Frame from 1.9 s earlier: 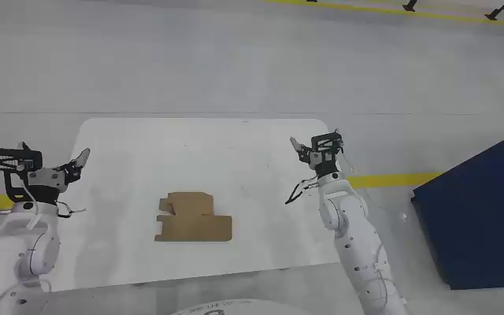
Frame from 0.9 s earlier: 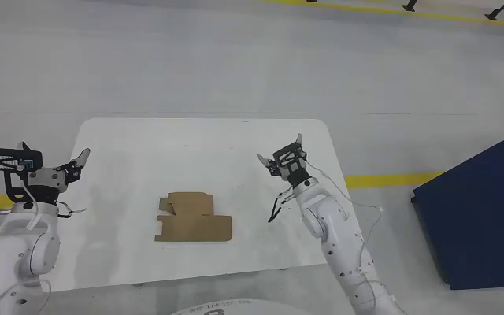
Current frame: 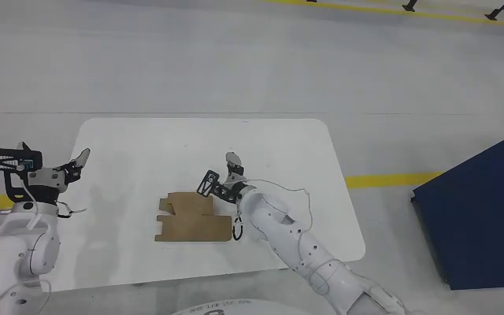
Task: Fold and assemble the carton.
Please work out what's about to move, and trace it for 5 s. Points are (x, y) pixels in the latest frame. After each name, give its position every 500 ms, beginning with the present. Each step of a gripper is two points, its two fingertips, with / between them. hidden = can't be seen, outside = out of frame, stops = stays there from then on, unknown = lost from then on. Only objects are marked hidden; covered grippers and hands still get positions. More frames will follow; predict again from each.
brown cardboard carton: (193, 219) (187, 228) (179, 235) (179, 239) (178, 241) (176, 241) stops
robot's right gripper: (208, 191)/(229, 155) (201, 210)/(212, 171) (191, 220)/(203, 178) (195, 244)/(194, 202) (196, 243)/(194, 207) (194, 236)/(194, 212) (194, 239)/(197, 200) (193, 238)/(197, 204) (188, 236)/(197, 211) (187, 228)/(191, 205) (185, 227)/(188, 218)

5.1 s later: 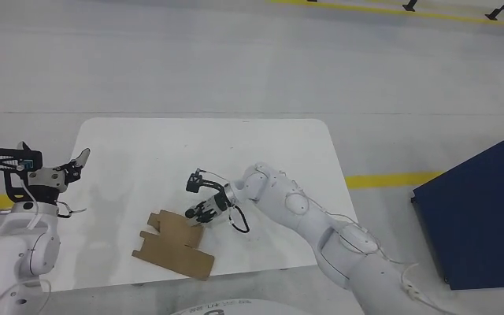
brown cardboard carton: (174, 245) (171, 222) (174, 181) (184, 157) (193, 150) (196, 118) (194, 112) (188, 114) (182, 130) (182, 139) (182, 140)
robot's left gripper: (23, 145)/(92, 151) (23, 145)/(92, 151) (23, 145)/(92, 151) (64, 138)/(125, 155) (83, 137)/(139, 156) (83, 137)/(139, 156) (83, 137)/(139, 156) (60, 124)/(125, 141) (101, 123)/(158, 151) (146, 141)/(159, 176) (176, 163)/(175, 191)
robot's right gripper: (185, 226)/(187, 221) (179, 211)/(179, 211) (197, 173)/(197, 173) (214, 145)/(213, 145) (236, 140)/(236, 140) (239, 120)/(238, 120) (229, 120)/(228, 120) (221, 111)/(221, 111) (215, 121)/(215, 121) (218, 128)/(218, 128) (222, 122)/(222, 122)

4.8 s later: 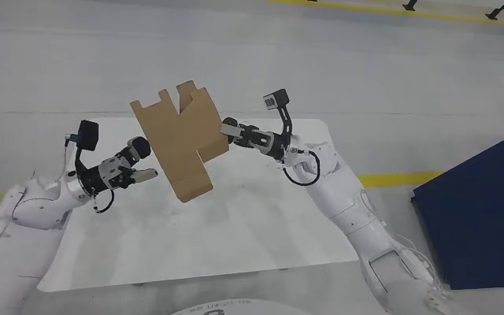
brown cardboard carton: (182, 140) (181, 140) (178, 140) (174, 138) (158, 123) (144, 104) (142, 91) (118, 73) (139, 85) (173, 108) (201, 126)
robot's left gripper: (149, 142)/(158, 175) (151, 145)/(85, 141) (168, 142)/(128, 145) (171, 139)/(155, 149) (155, 137)/(155, 138) (135, 116)/(135, 116) (125, 109)/(126, 109) (135, 93)/(135, 93) (153, 101)/(153, 101) (196, 138)/(196, 138) (201, 138)/(200, 138)
robot's right gripper: (219, 127)/(219, 127) (224, 123)/(224, 123) (218, 127)/(218, 127) (212, 127)/(212, 127) (210, 130)/(209, 131) (220, 131)/(214, 134) (224, 127)/(216, 132) (248, 117)/(230, 123) (245, 118)/(228, 124) (266, 134)/(247, 130) (267, 134)/(247, 130)

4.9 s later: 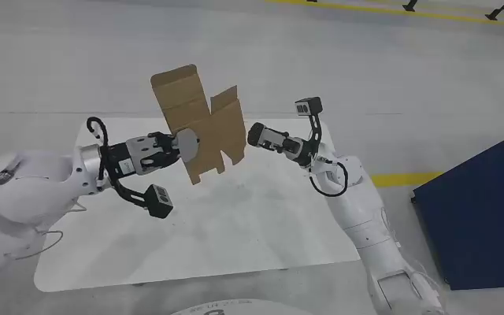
brown cardboard carton: (201, 126) (201, 125) (193, 120) (183, 112) (190, 107) (196, 109) (202, 113) (209, 117) (212, 123) (210, 130) (206, 137)
robot's left gripper: (200, 140)/(200, 140) (205, 134)/(204, 134) (186, 129)/(186, 129) (177, 114)/(177, 115) (192, 115)/(192, 116) (197, 115)/(197, 116) (200, 118)/(200, 118) (150, 113)/(161, 125) (110, 108)/(132, 123) (69, 83)/(115, 135) (89, 93)/(115, 147)
robot's right gripper: (267, 134)/(247, 130) (267, 134)/(247, 130) (267, 134)/(247, 130) (258, 131)/(243, 129) (229, 125)/(221, 126) (214, 131)/(211, 131) (213, 126)/(213, 126) (228, 130)/(228, 130) (229, 136)/(229, 136) (223, 145)/(223, 145) (219, 153)/(220, 153)

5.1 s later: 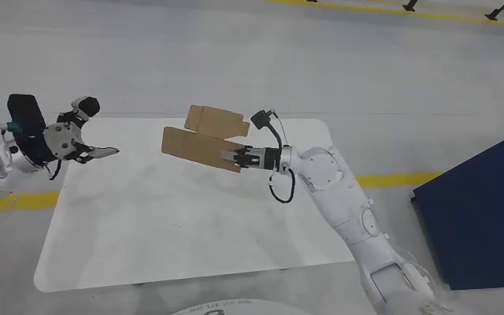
brown cardboard carton: (206, 138) (197, 149) (188, 160) (185, 159) (185, 156) (184, 156) (186, 156) (186, 163) (185, 169) stops
robot's left gripper: (96, 99)/(119, 153) (116, 108)/(130, 158) (116, 108)/(130, 158) (136, 123)/(143, 167) (136, 123)/(143, 167) (136, 123)/(143, 167) (144, 126)/(143, 152) (152, 127)/(140, 125) (165, 144)/(159, 151) (165, 144)/(159, 151) (163, 143)/(155, 153)
robot's right gripper: (219, 154)/(219, 154) (213, 164)/(213, 164) (206, 181)/(206, 180) (203, 179)/(203, 178) (203, 174)/(203, 174) (203, 174)/(203, 174) (203, 172)/(203, 172) (203, 178)/(203, 178) (206, 186)/(206, 185) stops

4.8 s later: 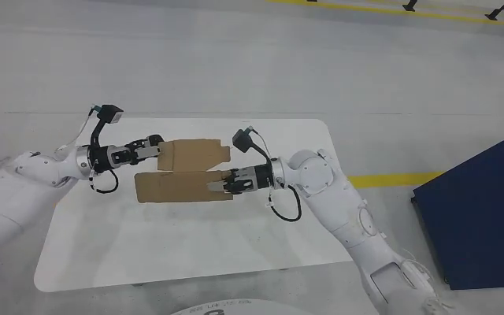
brown cardboard carton: (185, 172) (185, 171) (186, 171) (186, 170) (173, 157) (172, 145) (183, 137) (193, 137) (183, 146) (173, 156) (177, 159)
robot's left gripper: (165, 144)/(158, 151) (166, 145)/(156, 156) (171, 150)/(162, 161) (174, 157)/(174, 157) (162, 143)/(162, 143) (155, 132)/(155, 132) (169, 128)/(169, 128) (177, 133)/(177, 133) (153, 131)/(153, 131) (163, 140)/(163, 140) (166, 143)/(166, 143)
robot's right gripper: (205, 187)/(206, 187) (204, 186)/(204, 186) (206, 187)/(206, 187) (207, 186)/(207, 186) (207, 184)/(209, 175) (205, 189)/(209, 170) (200, 170)/(199, 160) (205, 161)/(201, 154) (223, 166)/(216, 153) (218, 168)/(215, 155) (212, 162)/(211, 155)

